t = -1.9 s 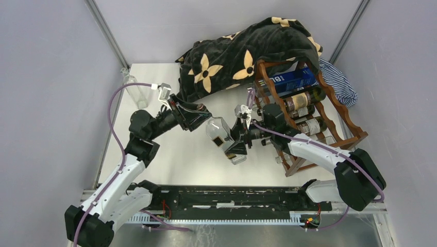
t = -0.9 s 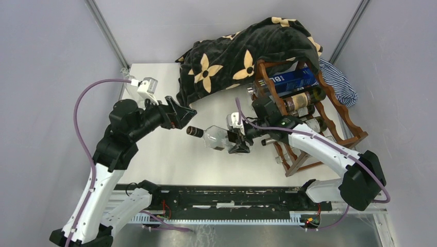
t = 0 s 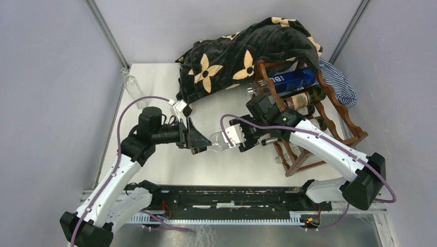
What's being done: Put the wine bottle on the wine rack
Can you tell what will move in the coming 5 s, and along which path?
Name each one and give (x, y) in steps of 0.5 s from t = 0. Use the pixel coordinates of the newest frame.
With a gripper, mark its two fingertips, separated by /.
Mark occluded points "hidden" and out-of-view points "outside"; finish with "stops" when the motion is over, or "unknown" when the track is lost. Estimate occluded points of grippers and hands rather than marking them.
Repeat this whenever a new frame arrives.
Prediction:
clear bottle with black and gold label: (223, 141) (223, 143) (223, 145) (223, 145) (226, 144) (229, 142) (244, 143) (252, 143) (256, 139) (260, 137) (267, 134)
robot's left gripper: (204, 143)/(211, 143) (210, 149)/(214, 148) (211, 154)/(214, 154) (213, 157)/(215, 157) (211, 158)/(213, 159) (211, 159)/(213, 159) (222, 161)/(224, 162) (229, 159)/(231, 161) (234, 153)/(236, 154) (237, 150)/(240, 152) (243, 146)/(245, 148)
robot's right gripper: (240, 143)/(234, 127) (241, 142)/(234, 127) (241, 143)/(234, 129) (242, 144)/(235, 129) (241, 146)/(231, 125) (246, 141)/(234, 117) (249, 111)/(250, 83) (254, 106)/(257, 80) (256, 106)/(259, 80) stops

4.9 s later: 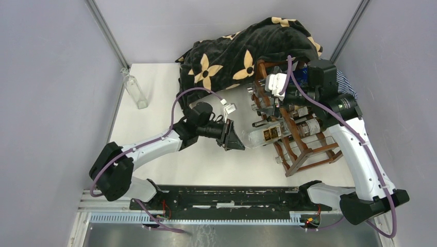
clear bottle with black and gold label: (266, 134) (274, 130) (283, 125) (293, 119) (300, 117) (303, 118) (305, 119) stops
robot's left gripper: (243, 146)/(245, 148) (250, 140)/(253, 143) (260, 134)/(263, 137) (270, 128)/(272, 131) (278, 123)/(280, 127) (283, 124)/(285, 127) (284, 122)/(288, 127) (281, 118)/(287, 124) (262, 114)/(270, 121) (231, 106)/(243, 115) (163, 89)/(183, 88)
robot's right gripper: (257, 108)/(261, 82) (258, 107)/(263, 81) (262, 104)/(267, 79) (264, 102)/(270, 77) (265, 101)/(271, 77) (265, 101)/(271, 76) (265, 101)/(271, 77) (265, 102)/(271, 78) (264, 106)/(268, 81) (263, 112)/(265, 86) (257, 116)/(259, 91)

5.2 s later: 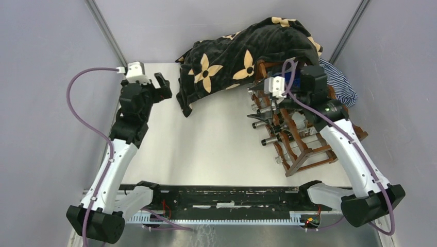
plain clear glass bottle: hidden hidden hidden (135, 91) (136, 91) (148, 96) (189, 128) (203, 135) (209, 134) stops
robot's left gripper: (147, 86)/(168, 82) (115, 89)/(133, 79) (116, 82)/(134, 75) (121, 77)/(133, 73) (124, 74)/(130, 72) (132, 82)/(138, 80) (169, 113)/(172, 111) (186, 121)/(189, 119) (190, 119)/(193, 117) (193, 120)/(196, 117) (194, 120)/(197, 117)
robot's right gripper: (247, 115)/(249, 89) (223, 128)/(225, 105) (223, 138)/(225, 117) (222, 139)/(224, 117) (222, 139)/(223, 118) (222, 146)/(219, 125) (222, 149)/(218, 128) (220, 145)/(219, 125) (216, 150)/(216, 130) (215, 149)/(216, 129) (215, 145)/(216, 129)

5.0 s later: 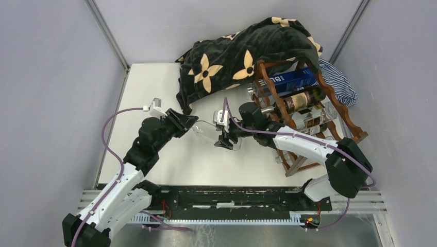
plain clear glass bottle: (212, 133) (212, 136) (218, 144) (220, 150) (221, 149) (222, 149) (222, 150) (222, 150) (221, 150) (220, 149) (232, 152)
robot's left gripper: (194, 119)/(197, 117) (192, 121)/(200, 114) (173, 124)/(189, 121) (201, 147)/(212, 146) (212, 155)/(219, 153) (215, 157)/(222, 155) (216, 159)/(222, 157) (217, 161)/(223, 159) (216, 161)/(221, 160) (210, 160)/(217, 160) (220, 167)/(225, 174)
robot's right gripper: (215, 144)/(216, 130) (217, 146)/(218, 133) (225, 153)/(222, 141) (231, 155)/(225, 143) (232, 151)/(225, 138) (233, 152)/(226, 139) (233, 153)/(227, 141) (233, 153)/(227, 141) (234, 158)/(224, 139) (238, 156)/(223, 138) (242, 128)/(235, 101)

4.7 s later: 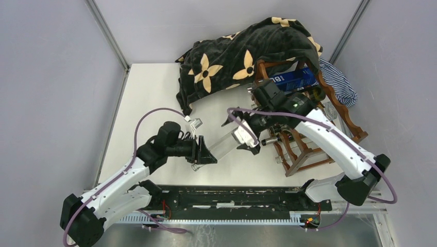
plain clear glass bottle: (221, 148) (239, 154) (256, 159) (263, 157) (276, 153) (290, 148) (301, 144) (304, 144) (304, 144) (294, 145) (275, 148)
robot's left gripper: (210, 159)/(217, 161) (224, 167)/(228, 175) (241, 161)/(245, 172) (247, 159)/(251, 170) (256, 154)/(260, 165) (270, 147)/(275, 158) (282, 144)/(287, 154) (287, 147)/(292, 157) (288, 146)/(292, 156) (277, 144)/(282, 155) (260, 151)/(264, 162)
robot's right gripper: (237, 147)/(222, 126) (249, 115)/(248, 89) (258, 106)/(262, 81) (261, 105)/(266, 80) (264, 104)/(270, 81) (264, 103)/(272, 80) (266, 99)/(276, 77) (266, 97)/(276, 76) (271, 99)/(280, 77) (274, 108)/(280, 85) (265, 120)/(266, 96)

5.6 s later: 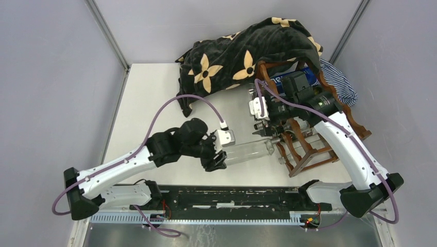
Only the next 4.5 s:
plain clear glass bottle: (244, 152) (236, 150) (231, 148) (232, 151) (234, 150) (237, 149) (240, 147) (247, 147) (259, 150) (266, 154)
robot's left gripper: (223, 154)/(226, 166) (213, 149)/(218, 161) (215, 148)/(220, 159) (217, 147)/(222, 163) (213, 152)/(217, 165) (216, 158)/(218, 163) (217, 160)/(218, 163) (222, 158)/(223, 160) (235, 165)/(237, 168) (241, 167)/(242, 170)
robot's right gripper: (253, 132)/(248, 109) (243, 153)/(234, 131) (240, 153)/(233, 136) (242, 155)/(236, 141) (247, 154)/(240, 140) (250, 153)/(244, 138) (249, 150)/(242, 128) (252, 126)/(248, 100) (257, 104)/(261, 79) (259, 100)/(266, 75)

